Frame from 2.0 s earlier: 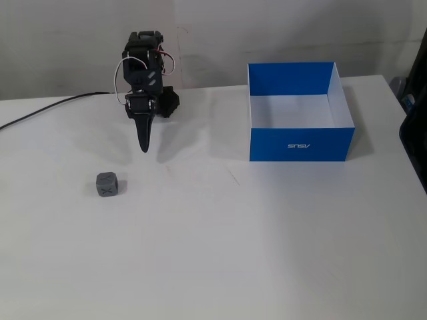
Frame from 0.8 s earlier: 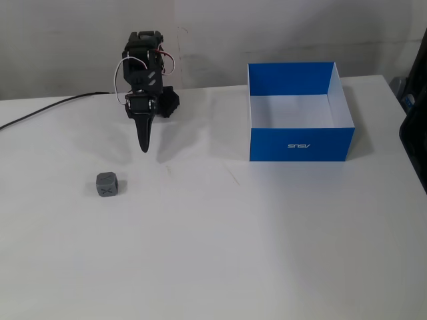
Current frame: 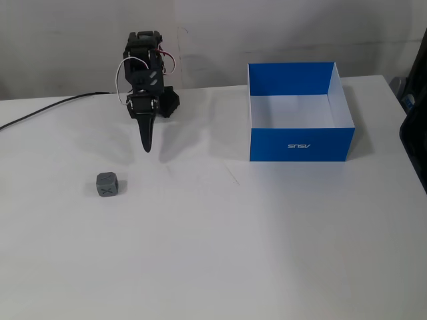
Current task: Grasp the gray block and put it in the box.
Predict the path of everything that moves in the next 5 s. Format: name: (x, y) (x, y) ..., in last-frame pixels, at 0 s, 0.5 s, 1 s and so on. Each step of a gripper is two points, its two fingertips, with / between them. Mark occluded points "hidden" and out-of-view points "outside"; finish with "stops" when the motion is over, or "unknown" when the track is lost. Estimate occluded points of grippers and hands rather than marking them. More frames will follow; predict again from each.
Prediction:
gray block: (107, 184) (107, 184) (107, 184) (107, 184) (107, 184) (107, 184) (107, 184) (107, 184) (107, 184) (106, 182) (116, 173)
black robot gripper: (147, 152)/(148, 149) (144, 152)/(145, 149) (127, 146)/(129, 144) (114, 147)/(115, 144) (102, 163)/(104, 157) (95, 174)/(100, 163) (97, 184)/(103, 168) (104, 191)/(108, 175) (105, 192)/(108, 177) (106, 190)/(108, 177) (116, 181)/(118, 168)

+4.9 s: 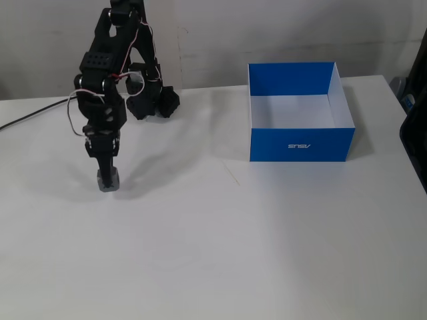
gray block: (108, 179) (156, 146) (220, 105) (262, 88) (278, 106) (279, 127) stops
black robot gripper: (107, 187)/(110, 174) (158, 152)/(155, 142) (229, 107)/(213, 103) (271, 88)/(253, 88) (288, 76)/(269, 80) (270, 80)/(260, 82) (232, 97)/(229, 97) (190, 117)/(189, 115) (148, 137)/(149, 134) (140, 144)/(141, 142) (141, 149)/(141, 146)

